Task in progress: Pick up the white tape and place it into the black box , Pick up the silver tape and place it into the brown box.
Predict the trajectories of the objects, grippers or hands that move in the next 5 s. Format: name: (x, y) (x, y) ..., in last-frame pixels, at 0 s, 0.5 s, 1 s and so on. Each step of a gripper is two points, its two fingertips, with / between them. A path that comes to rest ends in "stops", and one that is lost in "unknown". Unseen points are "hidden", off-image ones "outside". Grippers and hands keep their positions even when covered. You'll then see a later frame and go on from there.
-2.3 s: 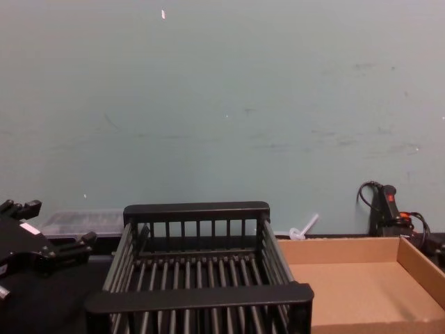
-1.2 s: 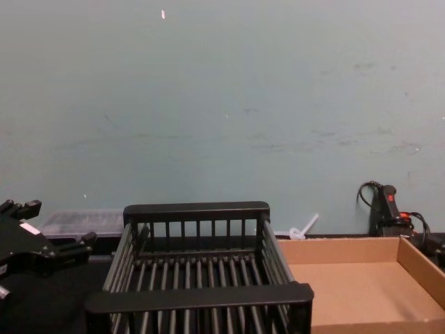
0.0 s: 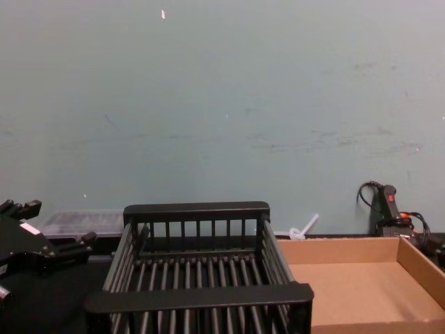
robot's right gripper: (432, 235)/outside (427, 232)/outside (421, 238)/outside (426, 276)/outside outside outside outside outside outside outside outside

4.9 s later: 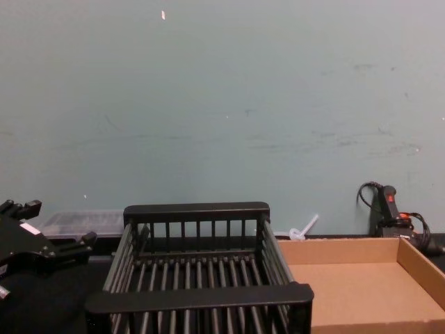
silver tape roll: hidden hidden hidden (430, 321) (415, 268) (387, 232) (371, 241) (361, 262) (364, 281) (368, 282) (368, 282)
robot's right gripper: outside outside outside (438, 302)/outside (422, 241)/(429, 238) (394, 208)/(402, 206) (375, 216)/(382, 214) (366, 229)/(373, 227) (360, 229)/(377, 224) (351, 231)/(387, 221) (349, 232)/(390, 220)

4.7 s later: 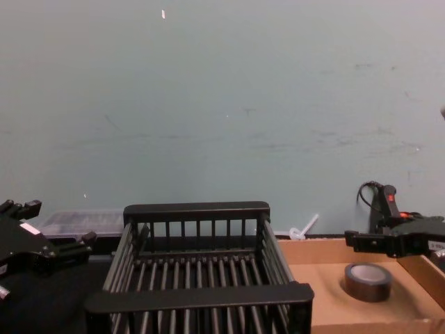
robot's right gripper: (349, 232)/(390, 220) (348, 231)/(389, 220) (354, 242)/(394, 227) (364, 279)/(403, 255) outside/(386, 310) outside outside outside outside outside outside

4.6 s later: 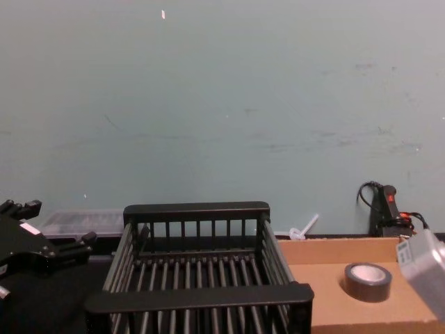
white tape roll: hidden hidden hidden hidden hidden hidden hidden (281, 299) (273, 255) (256, 227) (236, 229)
robot's right gripper: outside outside outside outside outside outside outside (279, 293)/(281, 287) (278, 209)/(281, 204) (263, 177)/(267, 175) (236, 186)/(240, 184)

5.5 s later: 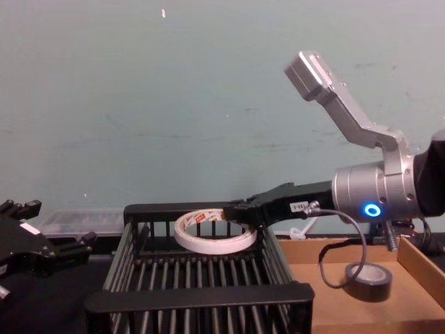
white tape roll: (216, 231) (216, 232) (217, 269) (218, 299) stops
robot's right gripper: (227, 207)/(231, 205) (228, 208)/(232, 206) (218, 212)/(236, 202) (210, 216)/(244, 198) (211, 212)/(246, 195) (247, 175)/(284, 159) (311, 173)/(353, 158) (352, 219)/(398, 203) (361, 253)/(407, 237) stops

